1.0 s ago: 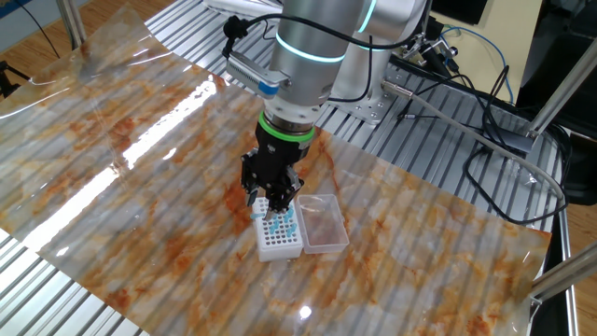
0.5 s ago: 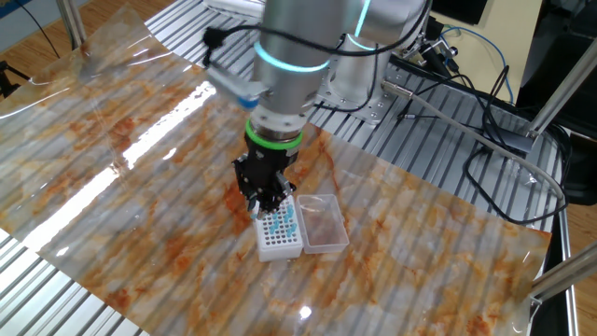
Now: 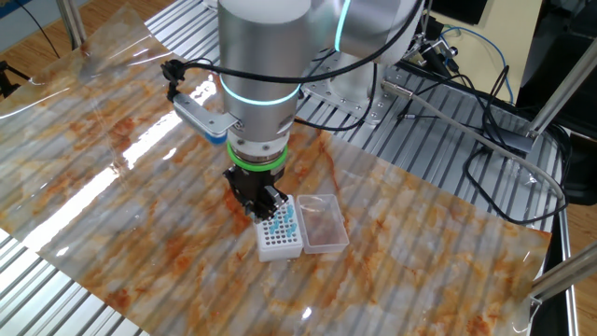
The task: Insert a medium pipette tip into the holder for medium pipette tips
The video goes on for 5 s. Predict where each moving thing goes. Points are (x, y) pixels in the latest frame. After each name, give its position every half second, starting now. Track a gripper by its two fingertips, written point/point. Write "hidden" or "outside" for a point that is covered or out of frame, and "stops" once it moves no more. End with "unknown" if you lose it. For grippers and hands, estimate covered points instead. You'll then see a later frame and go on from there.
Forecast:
gripper: (258, 220)/(251, 213) (259, 218)/(252, 212) (258, 217)/(253, 213) (259, 215)/(257, 213) (260, 215)/(258, 213) (262, 213)/(260, 211) (264, 212)/(261, 210) (264, 212)/(262, 210) (266, 211)/(263, 209) (268, 213)/(261, 207) (271, 215)/(256, 203)

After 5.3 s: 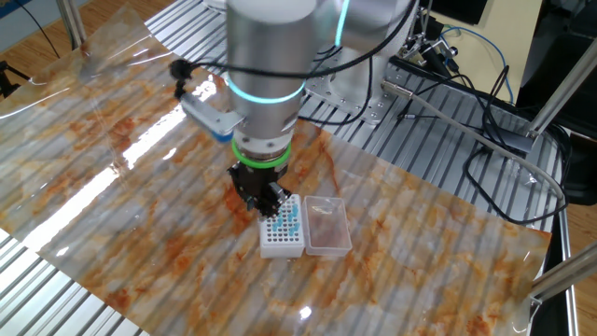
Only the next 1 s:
gripper: (264, 219)/(251, 209) (251, 220)/(243, 214) (240, 223)/(234, 219)

